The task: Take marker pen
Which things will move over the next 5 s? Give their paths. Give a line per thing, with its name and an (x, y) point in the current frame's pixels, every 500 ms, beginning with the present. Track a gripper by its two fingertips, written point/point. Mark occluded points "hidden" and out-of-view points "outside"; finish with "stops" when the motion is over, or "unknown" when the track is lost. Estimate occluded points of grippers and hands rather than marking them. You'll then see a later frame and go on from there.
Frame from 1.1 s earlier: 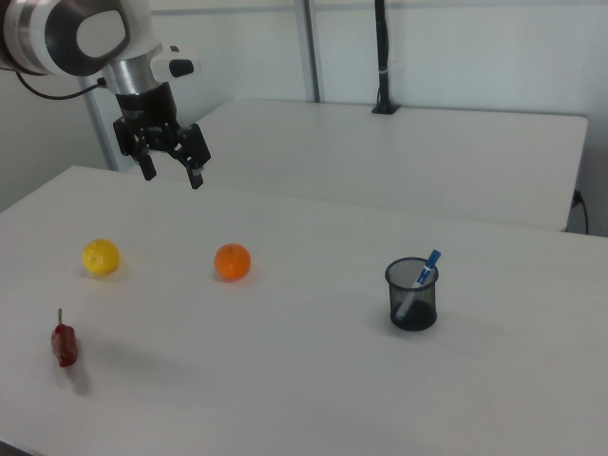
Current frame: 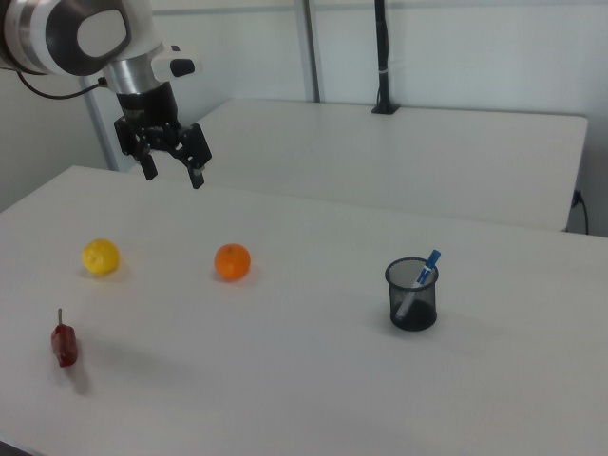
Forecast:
blue and white marker pen: (418, 285) (418, 285) (418, 285) (418, 285) (418, 285) (418, 285) (418, 285) (418, 284) (419, 283) (419, 282) (403, 251)
gripper: (199, 187)/(156, 180) (203, 184)/(160, 177) (251, 159)/(212, 148) (336, 158)/(298, 145) (382, 193)/(355, 182) (420, 221)/(396, 206) (437, 249)/(414, 232) (441, 263)/(418, 245) (441, 264)/(424, 250) (438, 256)/(432, 252) (448, 222)/(441, 217)

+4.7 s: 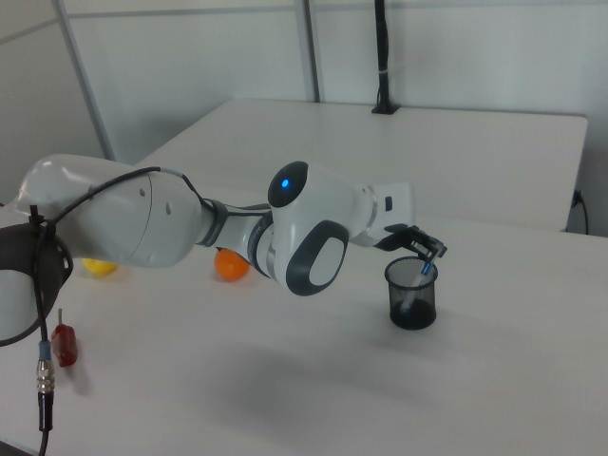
blue and white marker pen: (419, 281) (394, 234) (369, 188) (292, 193) (190, 225) (159, 259) (155, 284) (169, 298) (175, 306) stops
gripper: (442, 252)/(436, 248) (447, 199)/(440, 195) (408, 146)/(401, 142) (313, 151)/(307, 147) (215, 197)/(209, 195) (178, 242)/(171, 240) (184, 267)/(177, 265) (194, 283)/(187, 281) (203, 284)/(181, 277) (211, 269)/(176, 257) (190, 218)/(152, 207)

